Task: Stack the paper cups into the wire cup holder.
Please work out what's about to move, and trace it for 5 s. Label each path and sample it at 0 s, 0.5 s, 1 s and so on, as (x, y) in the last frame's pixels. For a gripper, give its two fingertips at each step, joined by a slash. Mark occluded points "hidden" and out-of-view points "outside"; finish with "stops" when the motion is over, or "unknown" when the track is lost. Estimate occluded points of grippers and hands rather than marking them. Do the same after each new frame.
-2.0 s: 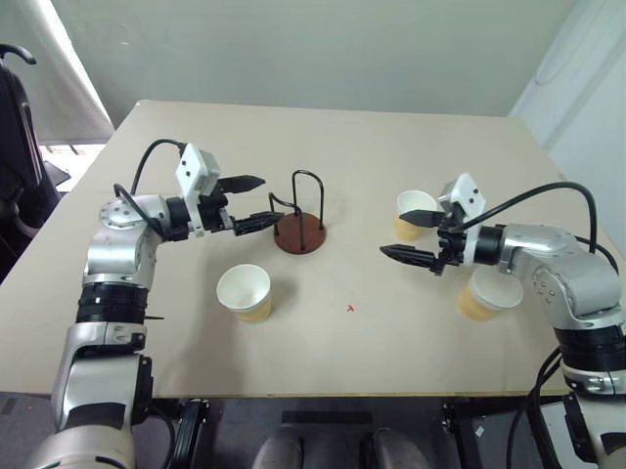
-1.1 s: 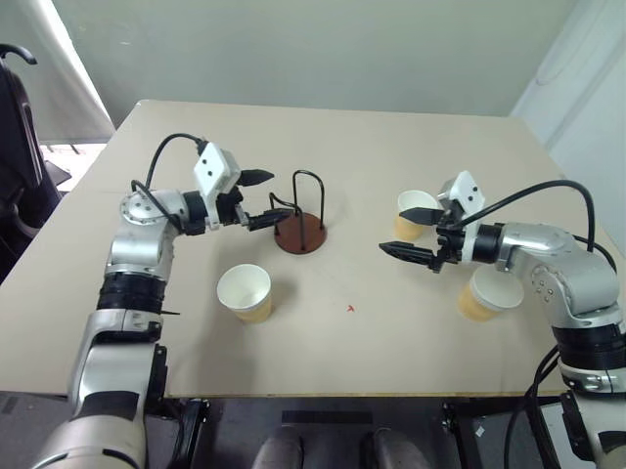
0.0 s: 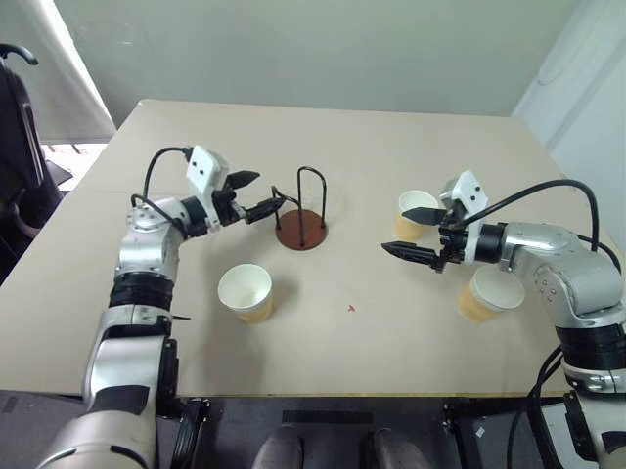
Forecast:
wire cup holder with wooden base: (300, 214) (300, 214) (300, 214) (300, 214) (302, 216) (302, 216) (311, 223) (343, 210) (369, 249) (382, 274) (383, 289)
tan paper cup: (246, 293) (246, 293) (246, 293) (246, 293) (246, 293) (246, 293) (246, 293) (258, 289) (264, 289) stops
left gripper: (260, 174)/(285, 199) (264, 176)/(288, 201) (265, 175)/(290, 202) (267, 175)/(292, 202) (289, 183)/(313, 209) (291, 188)/(299, 206) (304, 201)/(306, 205) (340, 184)/(341, 189) (372, 219)/(372, 224) (388, 236)/(386, 249) (389, 234)/(384, 267)
right gripper: (402, 214)/(381, 245) (402, 214)/(381, 245) (403, 214)/(381, 245) (403, 214)/(381, 245) (403, 214)/(382, 245) (403, 215)/(381, 246) (423, 221)/(404, 254) (431, 228)/(417, 265) (473, 221)/(457, 257) (490, 217)/(473, 253) (489, 216)/(471, 252)

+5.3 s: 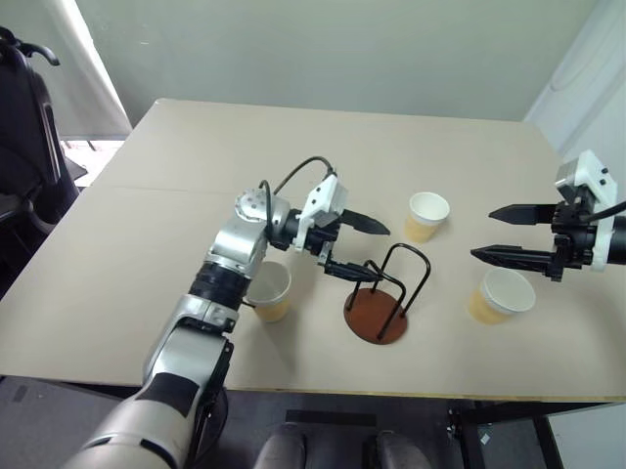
tan paper cup: (424, 216) (424, 216) (424, 216) (423, 216) (422, 216) (422, 216) (420, 217) (417, 218) (420, 214) (392, 199) (390, 218)
left gripper: (390, 233)/(382, 278) (374, 230)/(364, 276) (341, 187)/(337, 233) (330, 175)/(328, 220) (325, 176)/(325, 220) (321, 178)/(321, 222) (319, 178)/(320, 222) (319, 178)/(320, 222) (318, 178)/(319, 223) stops
right gripper: (488, 215)/(471, 252) (474, 219)/(459, 257) (465, 209)/(451, 248) (442, 205)/(426, 242) (425, 205)/(406, 240) (419, 209)/(405, 235) (410, 218)/(406, 225) (408, 221)/(405, 226) (420, 205)/(417, 211) (399, 188)/(395, 196) (398, 207)/(394, 216)

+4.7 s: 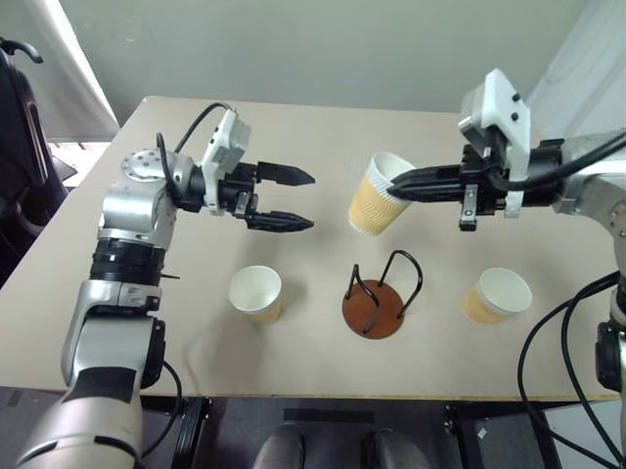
tan paper cup: (381, 193) (395, 234) (394, 272) (377, 286) stops
tan paper cup: (498, 295) (498, 295) (497, 295) (494, 293) (494, 293) (494, 293) (494, 293) (494, 293) (488, 265) (426, 182) (389, 214)
left gripper: (315, 181)/(314, 224) (315, 178)/(315, 220) (315, 193)/(309, 236) (306, 227)/(290, 272) (309, 229)/(292, 274) (310, 228)/(294, 273) stops
right gripper: (391, 182)/(386, 191) (403, 224)/(400, 233) (404, 262)/(402, 269) (401, 260)/(400, 272) (422, 259)/(420, 279) (468, 280)/(467, 299) (495, 295)/(494, 312) (491, 299)/(483, 312) (488, 271)/(475, 282) (437, 189)/(416, 206) (400, 220)/(381, 238)

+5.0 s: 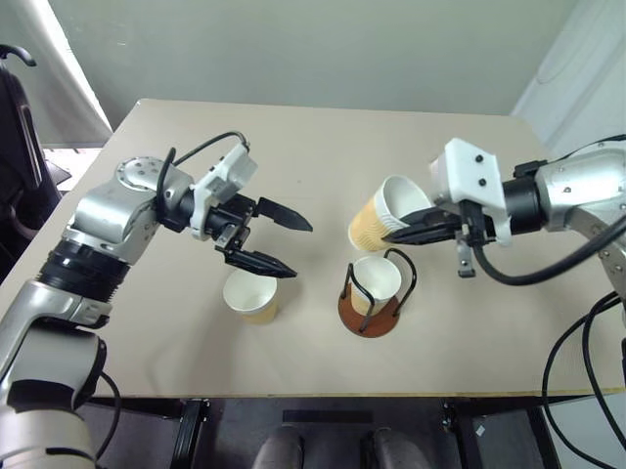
tan paper cup: (389, 214) (393, 247) (387, 267) (379, 278) stops
tan paper cup: (252, 294) (252, 294) (252, 294) (251, 294) (249, 295) (247, 296) (246, 296) (246, 296) (257, 294) (268, 288) (299, 255)
left gripper: (313, 230)/(297, 275) (312, 230)/(296, 275) (312, 231)/(296, 276) (304, 235)/(287, 281) (283, 245)/(265, 294) (261, 256)/(242, 308) (257, 271)/(236, 323) (262, 291)/(239, 341) (271, 303)/(261, 328) (271, 300)/(270, 306) (301, 260)/(301, 268)
right gripper: (400, 220)/(381, 238) (403, 253)/(390, 270) (388, 263)/(384, 287) (383, 252)/(386, 286) (412, 233)/(410, 265) (442, 213)/(435, 243) (451, 205)/(442, 234) (452, 200)/(442, 230) (448, 225)/(443, 258) (452, 237)/(451, 274) (454, 231)/(451, 267)

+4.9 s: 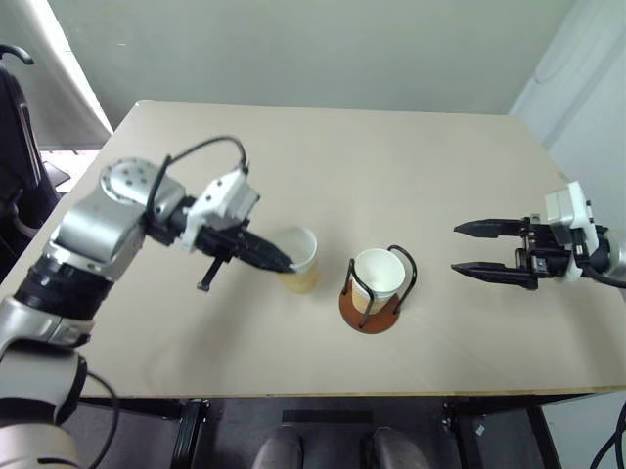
tan paper cup: (377, 283) (378, 284) (379, 286) (382, 287) (387, 290) (389, 293) (389, 293) (387, 291) (386, 289) stops
tan paper cup: (376, 278) (378, 280) (380, 281) (384, 282) (389, 286) (391, 289) (391, 289) (389, 287) (388, 284) stops
tan paper cup: (292, 258) (324, 242) (356, 226) (377, 222) (385, 231) (390, 241) (393, 248) (392, 261) (390, 275) stops
left gripper: (294, 264)/(294, 272) (325, 245)/(326, 254) (356, 227)/(357, 236) (376, 224)/(377, 232) (383, 238)/(383, 246) (388, 243)/(388, 251) (395, 241)/(392, 256) (401, 240)/(388, 269) (407, 239)/(384, 283) (360, 184)/(356, 226) (286, 156)/(306, 184)
right gripper: (454, 230)/(451, 266) (453, 234)/(451, 271) (453, 239)/(452, 276) (453, 243)/(452, 280) (452, 244)/(450, 281) (453, 244)/(451, 281) (454, 244)/(452, 282) (454, 244)/(451, 281) (454, 243)/(451, 281) (455, 232)/(449, 265) (459, 219)/(445, 243)

